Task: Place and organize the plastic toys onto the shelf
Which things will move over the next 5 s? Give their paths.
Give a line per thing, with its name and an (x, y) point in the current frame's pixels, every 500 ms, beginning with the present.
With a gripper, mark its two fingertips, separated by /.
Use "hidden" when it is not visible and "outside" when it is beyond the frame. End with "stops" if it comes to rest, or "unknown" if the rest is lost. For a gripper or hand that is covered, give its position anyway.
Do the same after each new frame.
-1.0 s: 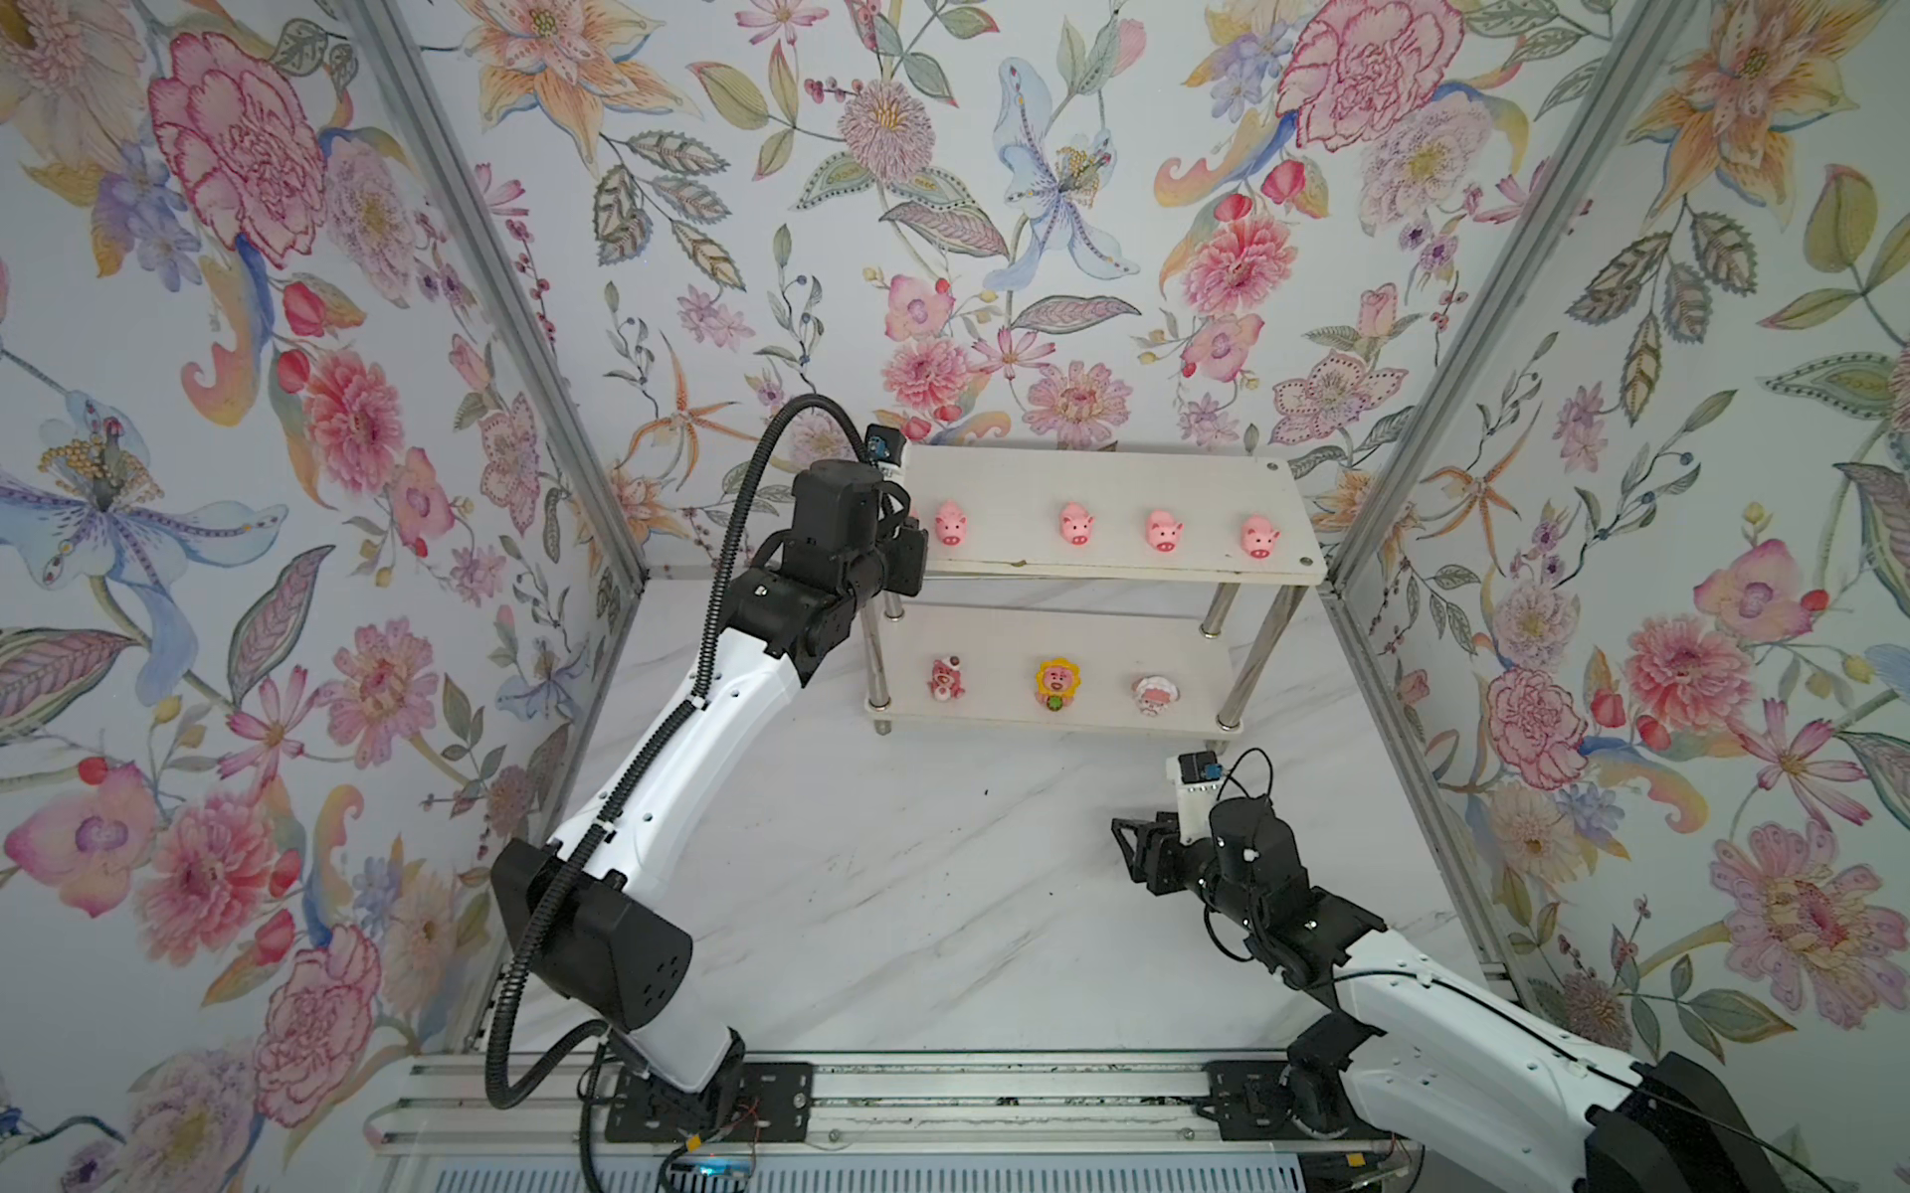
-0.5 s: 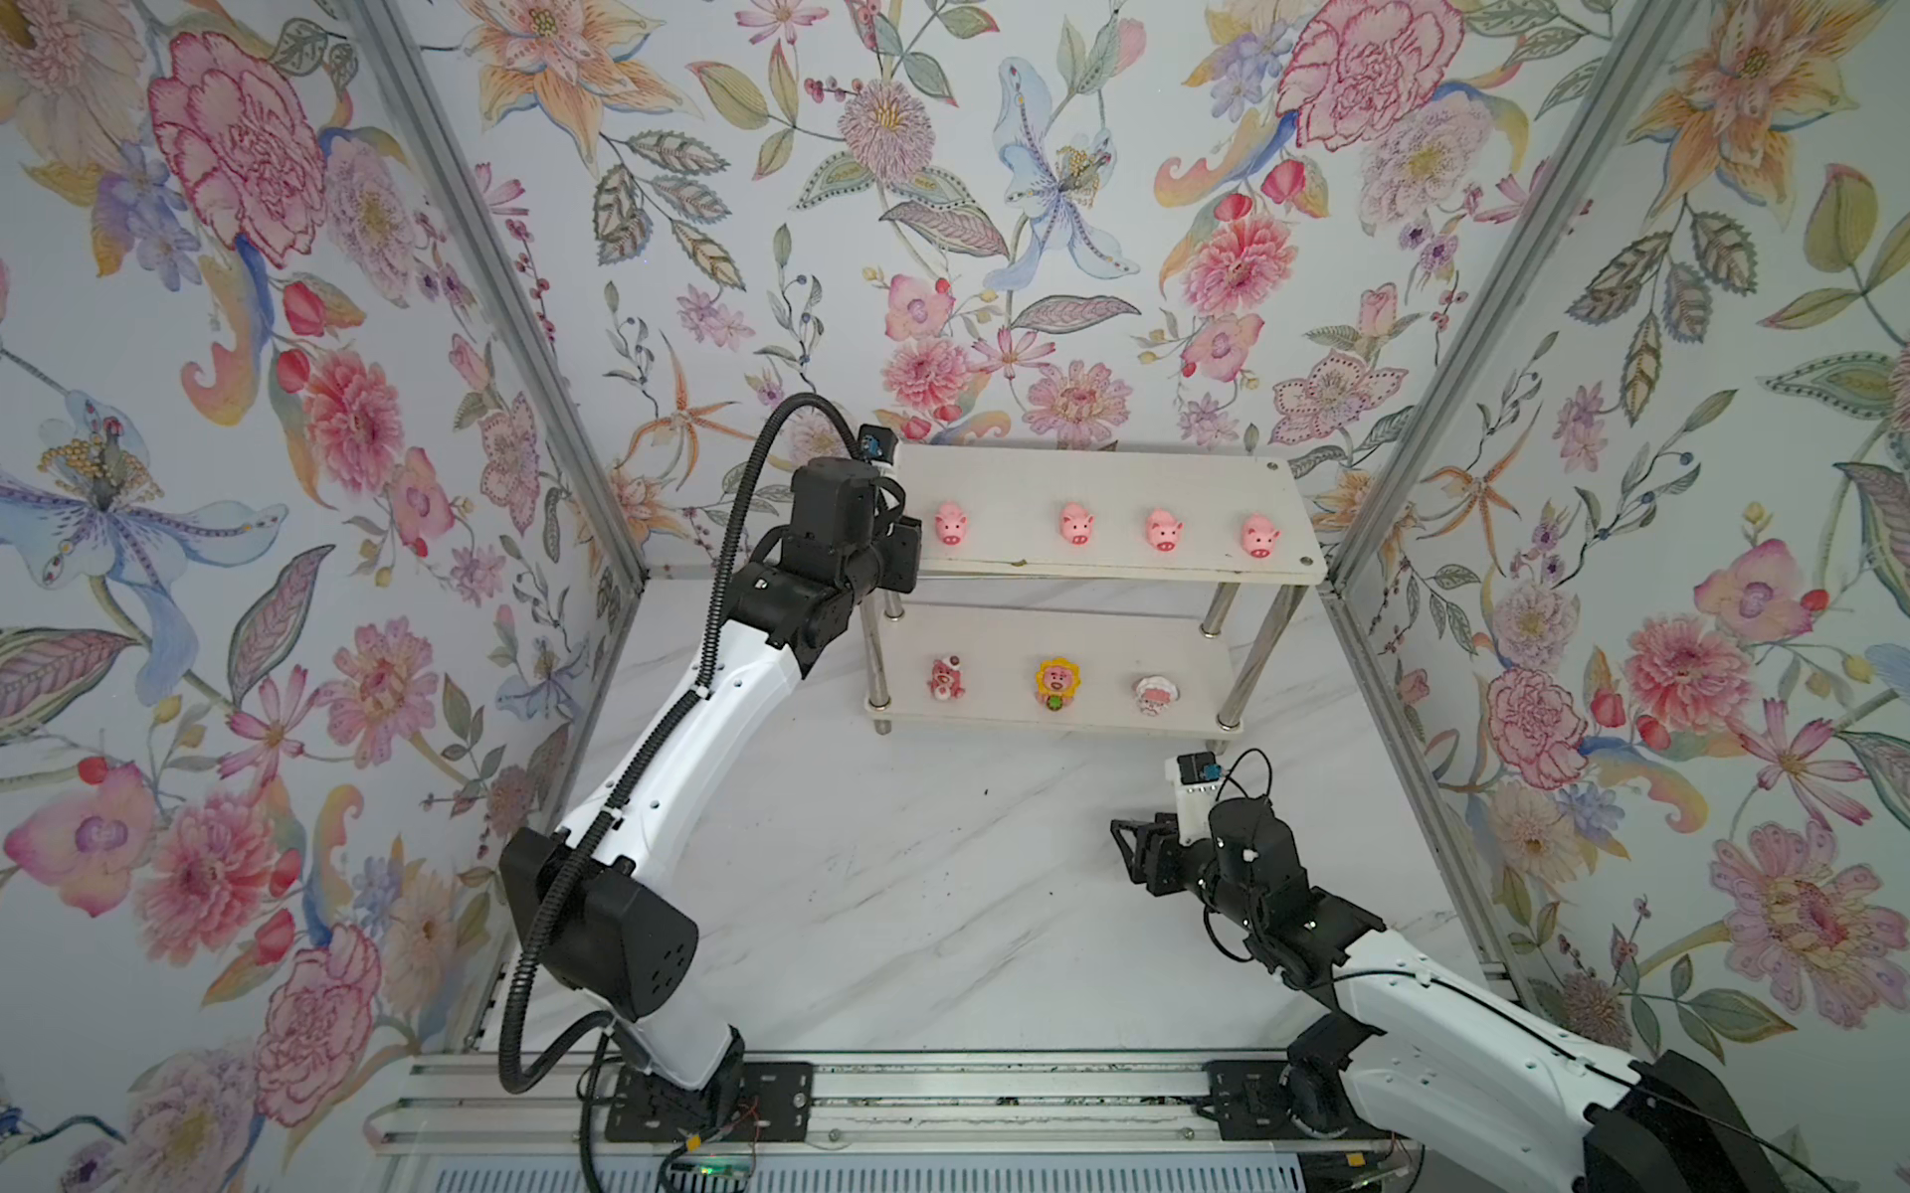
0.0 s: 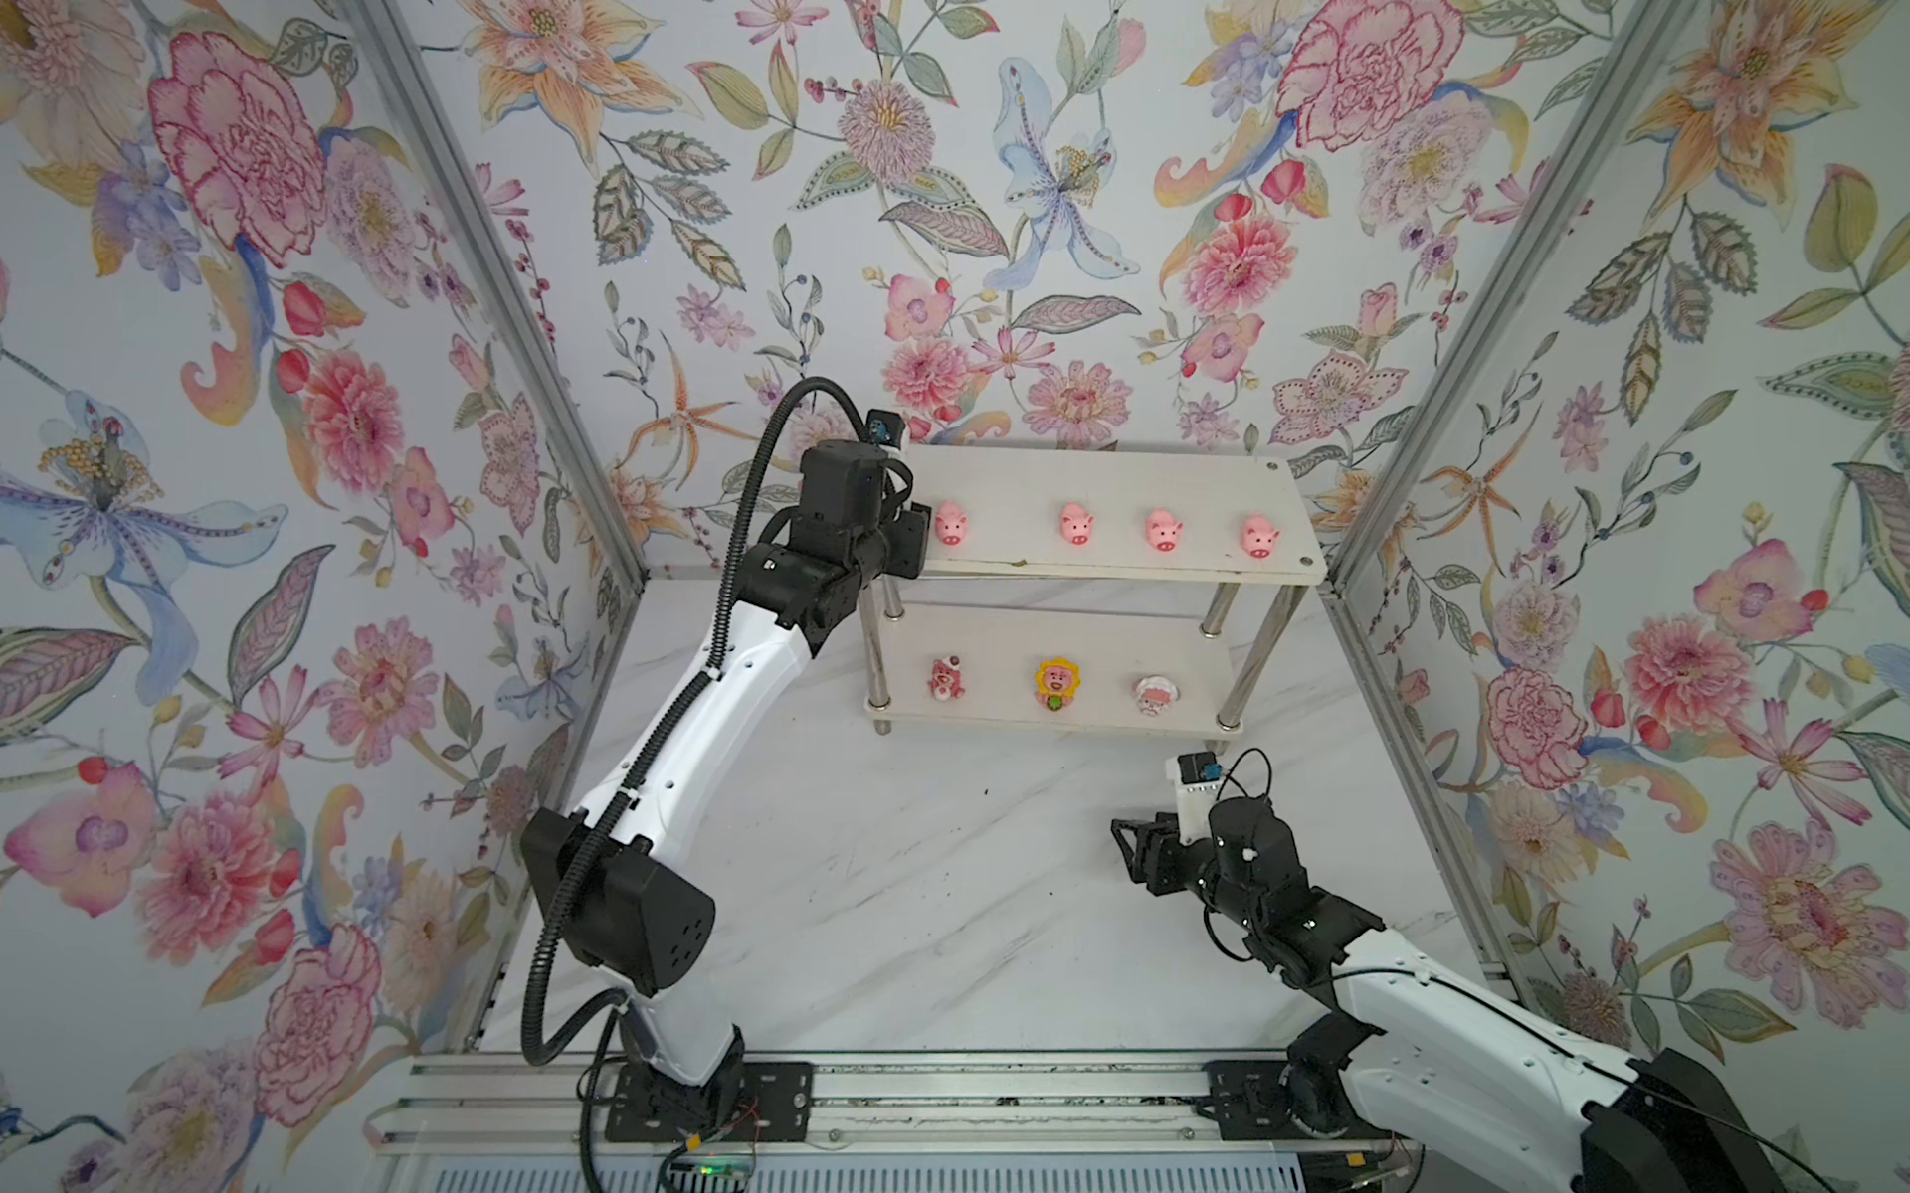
robot's left gripper: (875, 505)/(921, 515) (869, 490)/(917, 500) (912, 459)/(963, 474) (941, 499)/(988, 515) (929, 515)/(976, 531) (937, 518)/(981, 531) (957, 520)/(993, 531) (966, 520)/(990, 528) (976, 525)/(998, 533) (971, 523)/(1012, 540) (923, 459)/(973, 477)

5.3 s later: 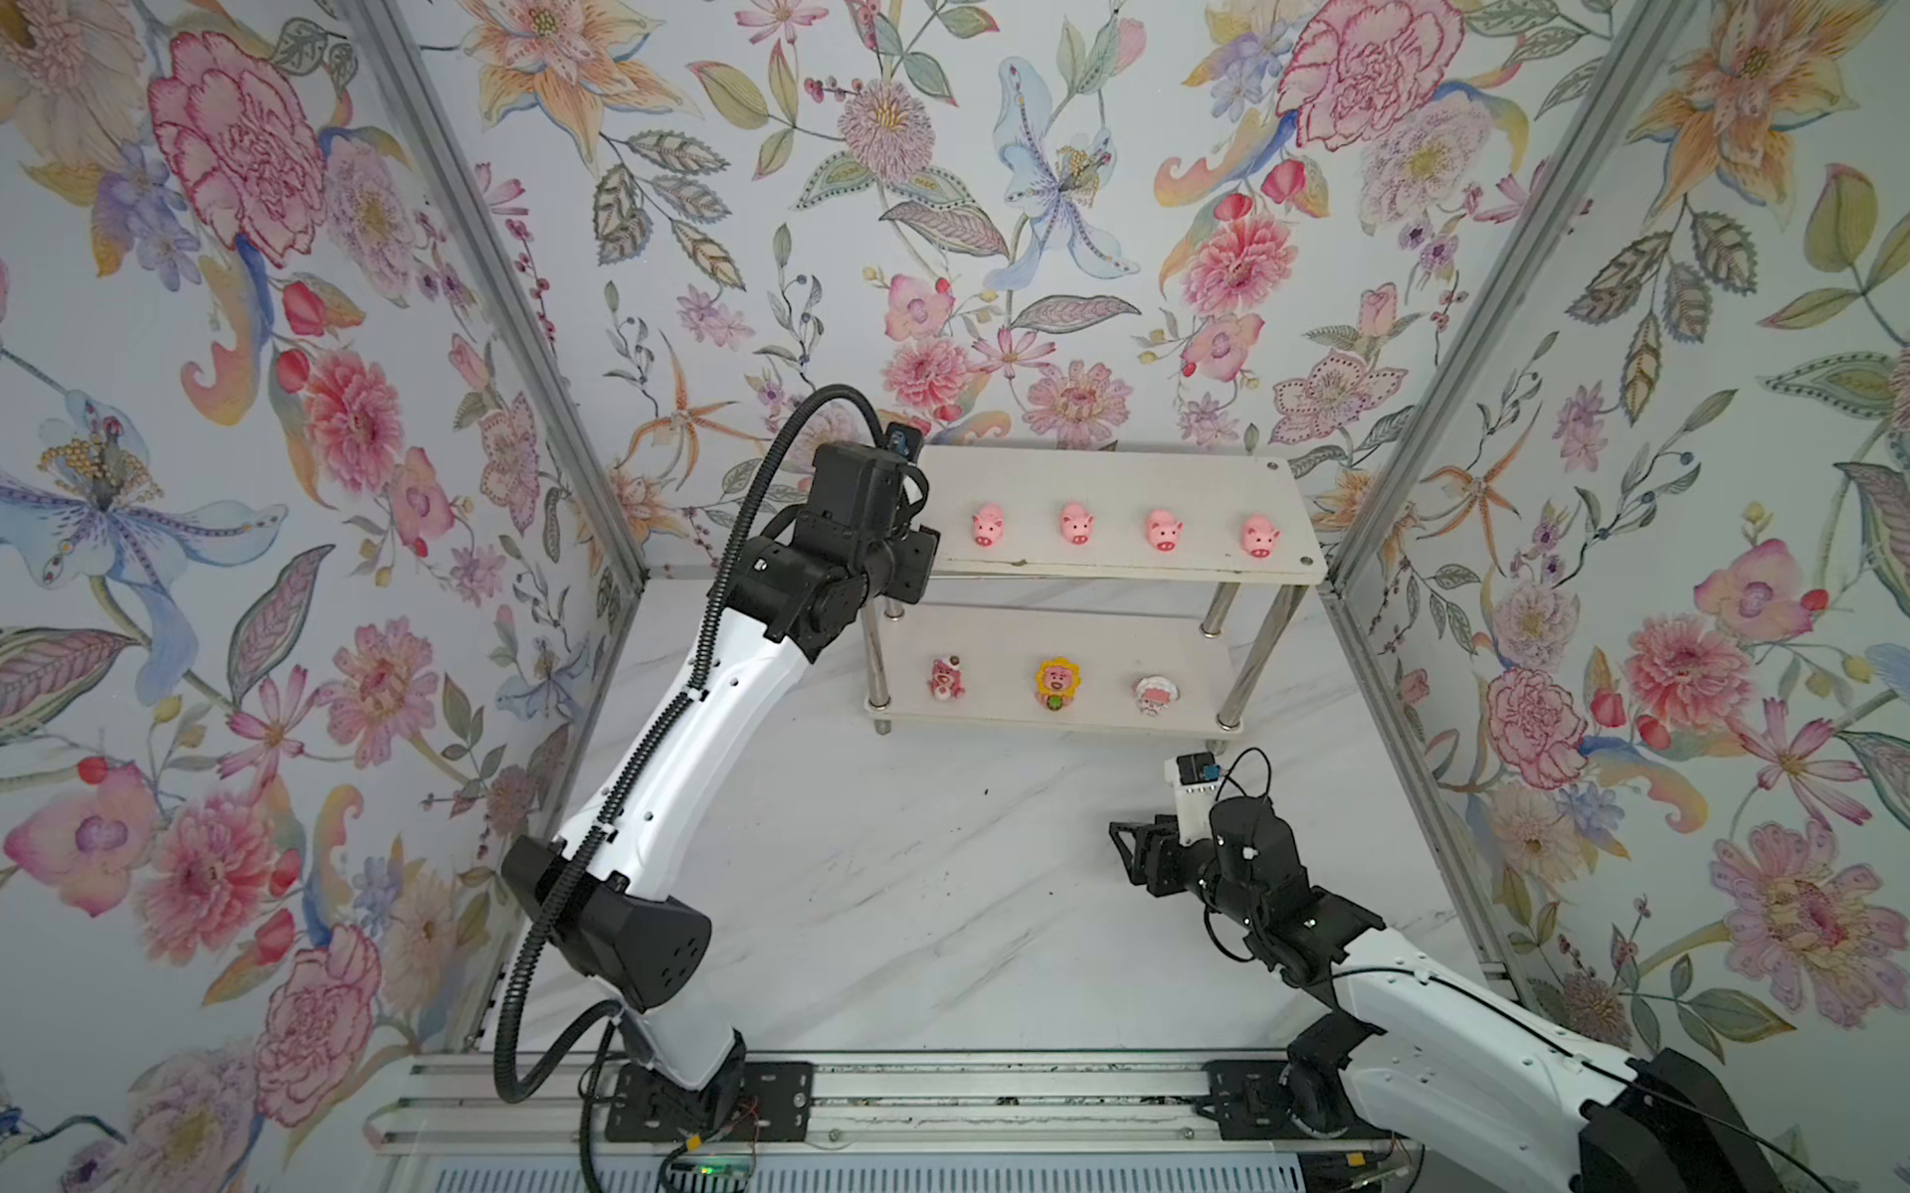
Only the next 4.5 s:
robot's left gripper: (873, 529)/(922, 544) (862, 525)/(916, 538) (885, 510)/(928, 520) (888, 513)/(928, 523) (857, 497)/(912, 511) (768, 674)/(830, 682) (708, 782)/(794, 782) (643, 768)/(728, 752) (668, 772)/(748, 762) unknown
robot's right gripper: (1112, 828)/(1153, 822) (1110, 832)/(1152, 826) (1109, 834)/(1152, 828) (1109, 834)/(1152, 828) (1111, 832)/(1157, 826) (1150, 805)/(1222, 803) (1201, 790)/(1285, 794) (1205, 770)/(1284, 770) (1242, 755)/(1321, 765) unknown

